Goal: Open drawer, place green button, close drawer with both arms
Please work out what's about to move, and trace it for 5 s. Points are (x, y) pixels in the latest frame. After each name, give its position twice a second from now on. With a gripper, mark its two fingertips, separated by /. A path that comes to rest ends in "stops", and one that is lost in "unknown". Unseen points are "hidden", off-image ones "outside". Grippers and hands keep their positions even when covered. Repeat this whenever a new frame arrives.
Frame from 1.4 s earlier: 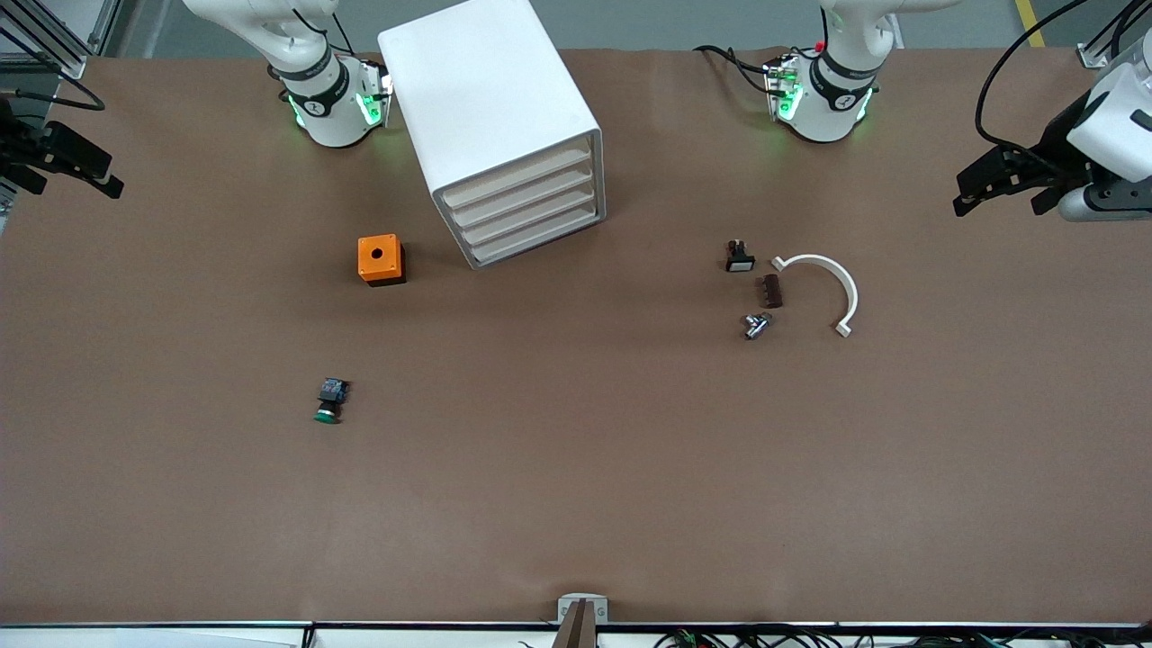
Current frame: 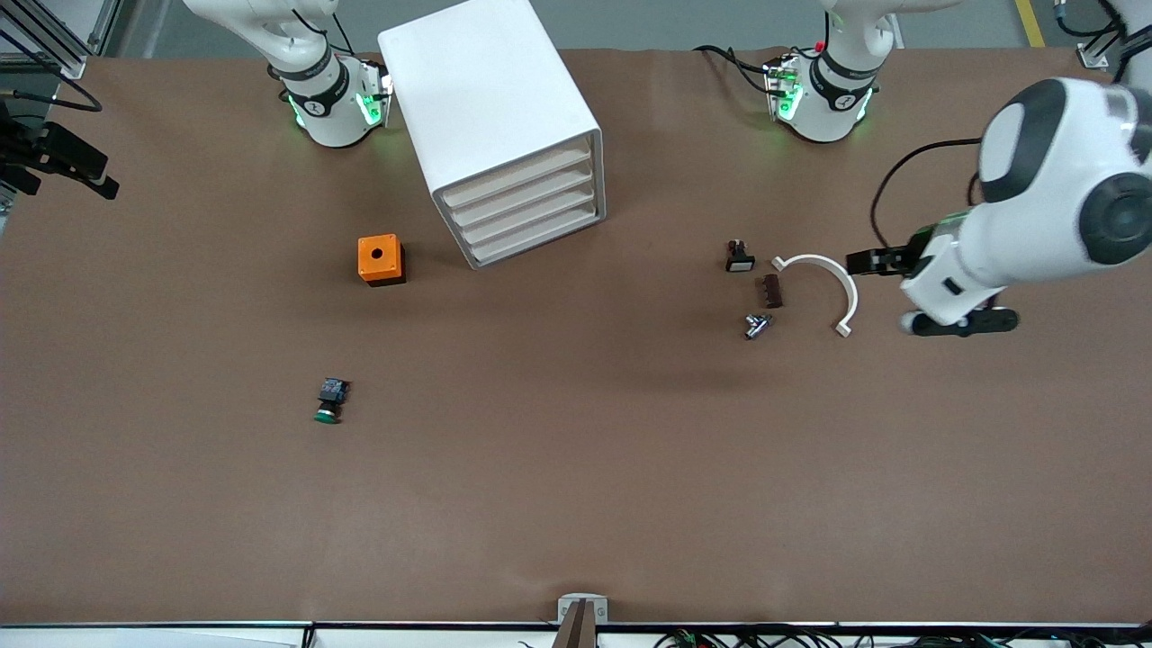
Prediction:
white drawer: (513, 193) (513, 193) (513, 193) (513, 193) (513, 193) (513, 193) (513, 193) (513, 193) (513, 193) (518, 201) (534, 231)
robot's left gripper: (852, 268)/(912, 264) (716, 256)/(769, 235) (630, 259)/(666, 219) (593, 267)/(608, 223) (574, 252)/(578, 217) (568, 239)/(569, 218) (562, 219)/(562, 199) (556, 198)/(557, 186) (555, 190)/(555, 186) (563, 209)/(563, 207) (581, 245)/(581, 242)
robot's right gripper: (40, 189)/(113, 193) (39, 190)/(112, 194) (62, 223)/(132, 227) (114, 288)/(177, 292) (204, 335)/(261, 343) (269, 386)/(317, 395) (292, 400)/(337, 409) (306, 394)/(349, 406) (314, 389)/(356, 403) (309, 383)/(351, 397) (315, 385)/(348, 396)

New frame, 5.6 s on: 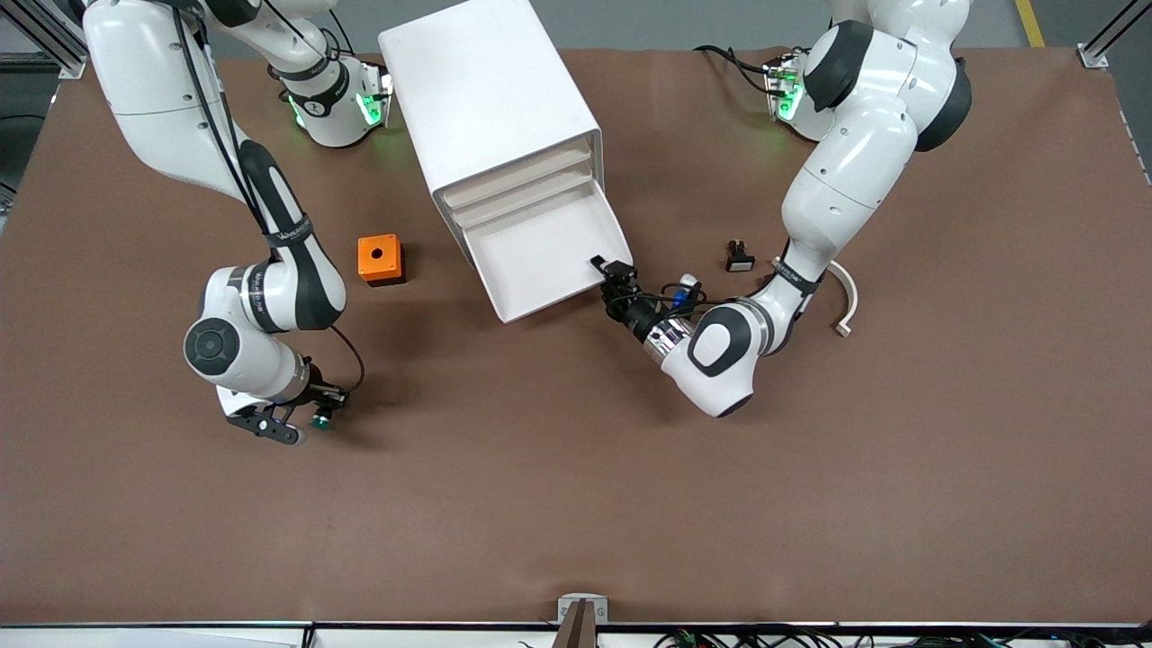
green push button: (326, 405) (350, 385) (440, 331) (518, 284) (535, 273) (551, 262) (558, 256) stops
robot's left gripper: (591, 268)/(592, 258) (585, 301)/(597, 263) (610, 335)/(637, 291) (602, 339)/(638, 300) (609, 373)/(649, 339) (600, 380)/(641, 349) (600, 372)/(640, 343) (588, 356)/(629, 329) (563, 330)/(606, 307) (550, 314)/(594, 294) (547, 308)/(590, 289)
robot's right gripper: (322, 394)/(341, 401) (352, 366)/(371, 377) (459, 308)/(476, 322) (521, 266)/(536, 282) (544, 244)/(556, 260) (558, 239)/(570, 256) (555, 237)/(576, 266) (480, 250)/(521, 283) (320, 264)/(378, 280) (167, 263)/(229, 267) (87, 265)/(151, 265)

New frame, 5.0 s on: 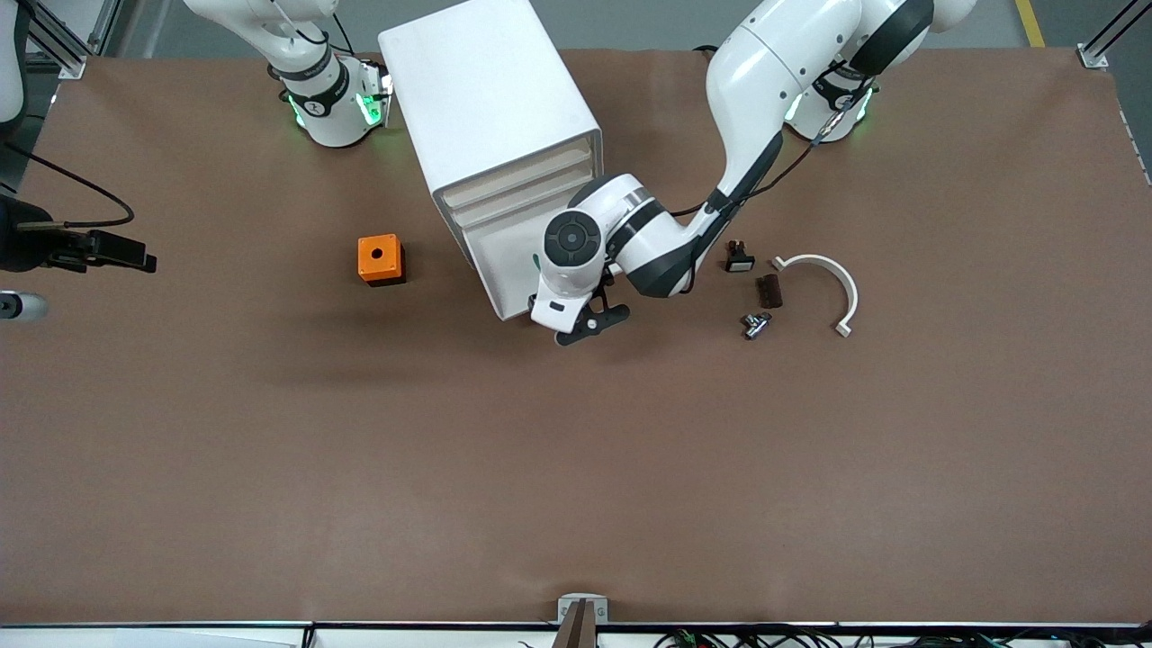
white drawer: (540, 245) (526, 220) (515, 196) stops
robot's left gripper: (548, 309)/(591, 290) (527, 282)/(571, 267) (515, 261)/(559, 249) (508, 248)/(551, 235) (502, 241)/(545, 226) (501, 243)/(543, 227) (513, 280)/(556, 260) (552, 330)/(594, 302) (661, 371)/(706, 340) (810, 306)/(870, 284) (886, 259)/(950, 249)
robot's right gripper: (89, 265)/(153, 265) (74, 272)/(141, 272) (63, 276)/(131, 277) (25, 259)/(99, 261) (20, 250)/(96, 252) (16, 236)/(93, 236) (23, 230)/(99, 229) (28, 213)/(102, 213) (37, 206)/(109, 205) stops

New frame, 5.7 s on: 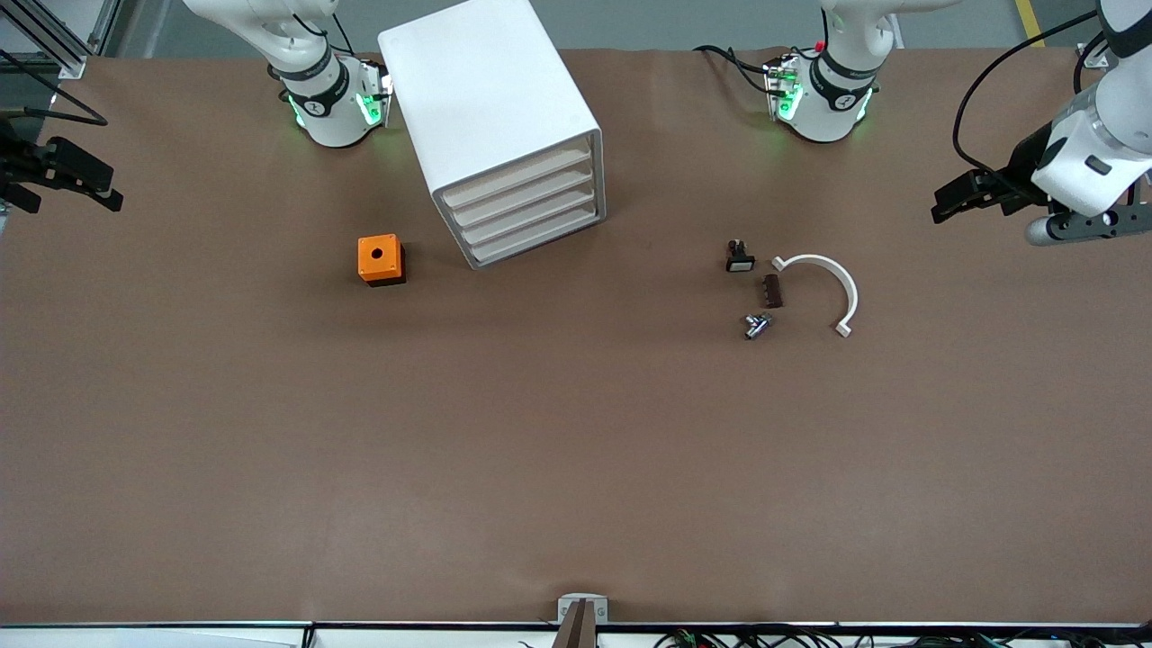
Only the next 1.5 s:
robot's left gripper: (936, 217)/(1000, 209) (970, 208)/(1038, 200) stops

